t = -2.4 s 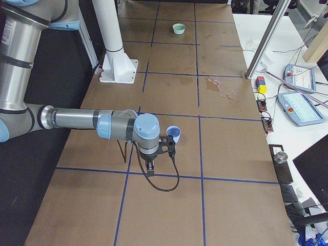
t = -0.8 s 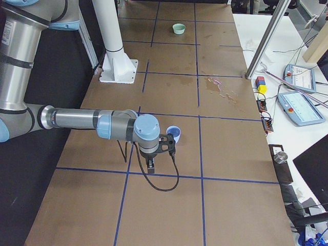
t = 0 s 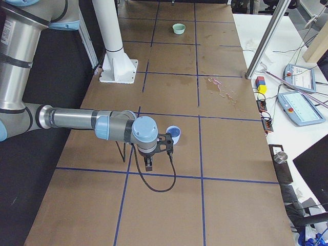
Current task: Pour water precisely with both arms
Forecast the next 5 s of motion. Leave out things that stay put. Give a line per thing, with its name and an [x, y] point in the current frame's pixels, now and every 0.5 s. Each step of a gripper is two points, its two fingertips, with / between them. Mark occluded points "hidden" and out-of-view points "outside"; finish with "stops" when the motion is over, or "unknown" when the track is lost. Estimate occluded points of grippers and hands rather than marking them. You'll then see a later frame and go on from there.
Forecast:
light green bowl: [179, 29] [179, 29] [179, 29] [179, 29] [180, 30] [178, 43] [175, 57] [174, 67] [174, 69] stops
robot's left gripper: [173, 2]/[173, 6] [177, 15]/[178, 18] [178, 22]/[178, 26] [178, 25]/[178, 27] [180, 27]/[180, 27] [180, 38]/[180, 38] [174, 57]/[174, 57] [175, 64]/[175, 64] [175, 65]/[175, 65] [174, 66]/[174, 67] [176, 64]/[175, 67]

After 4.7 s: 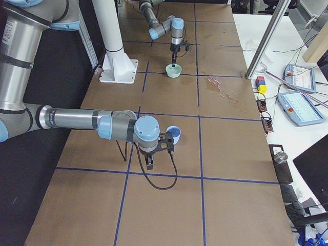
robot's left gripper: [175, 66]/[174, 67] [176, 61]/[176, 65] [175, 56]/[176, 60] [175, 54]/[176, 57] [175, 53]/[176, 56] stops
robot's right gripper: [148, 147]/[150, 164] [151, 142]/[155, 160] [158, 130]/[162, 146] [158, 120]/[160, 135] [160, 121]/[161, 135] [165, 121]/[166, 135] [165, 124]/[166, 137] [163, 125]/[164, 138] [163, 126]/[164, 139] [164, 129]/[165, 142] [165, 130]/[165, 143]

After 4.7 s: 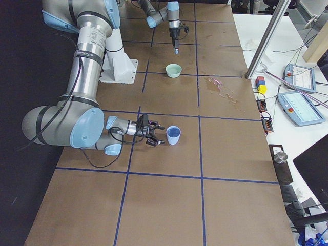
blue cup: [173, 135] [173, 135] [173, 135] [173, 135] [173, 135] [173, 135] [173, 135] [174, 134] [174, 134] [175, 131] [176, 122]
robot's right gripper: [165, 130]/[165, 142] [165, 131]/[165, 143] [166, 131]/[166, 144] [168, 130]/[168, 143] [169, 131]/[169, 143] [171, 130]/[171, 143] [173, 131]/[173, 143] [175, 131]/[174, 143] [176, 131]/[176, 142] [177, 131]/[177, 142] [179, 127]/[179, 137]

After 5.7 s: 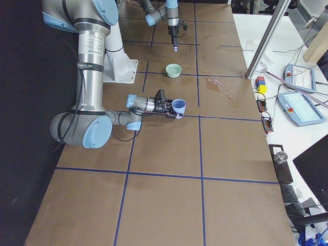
blue cup: [178, 108] [178, 94] [178, 79] [178, 69] stops
robot's right gripper: [181, 107]/[183, 115] [183, 87]/[185, 94] [181, 72]/[183, 78] [180, 68]/[183, 72] [179, 66]/[182, 71] [179, 70]/[183, 71] [178, 72]/[182, 71] stops

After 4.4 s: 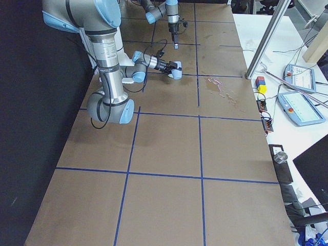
blue cup: [176, 70] [177, 69] [177, 68] [177, 66] [177, 65] [177, 82] [177, 99] [176, 114] [176, 123] [176, 133] [176, 137]
robot's left gripper: [175, 47]/[177, 50] [175, 47]/[177, 50] [176, 46]/[178, 49] [175, 43]/[177, 46] [174, 42]/[175, 44] stops
robot's right gripper: [177, 74]/[182, 70] [177, 73]/[182, 69] [178, 70]/[182, 69] [179, 67]/[182, 69] [180, 65]/[181, 71] [180, 74]/[180, 83] [181, 94]/[180, 104] [181, 115]/[180, 125] [179, 131]/[178, 142] [180, 133]/[179, 144] [182, 134]/[181, 145]

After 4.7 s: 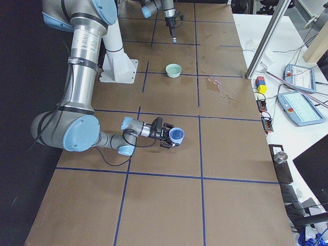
robot's left gripper: [174, 41]/[175, 44] [174, 41]/[175, 43] [174, 41]/[175, 43] [174, 41]/[175, 43] [174, 41]/[175, 43] [174, 41]/[175, 43] [174, 41]/[175, 43] [174, 41]/[175, 44] [173, 43]/[175, 45] [172, 48]/[175, 51] [171, 54]/[174, 59]
robot's right gripper: [181, 134]/[180, 145] [182, 134]/[181, 145] [182, 135]/[181, 146] [182, 133]/[181, 146] [182, 131]/[181, 144] [180, 132]/[179, 145] [178, 129]/[178, 142] [179, 127]/[179, 141] [183, 129]/[183, 143] [188, 133]/[188, 148] [191, 136]/[193, 151]

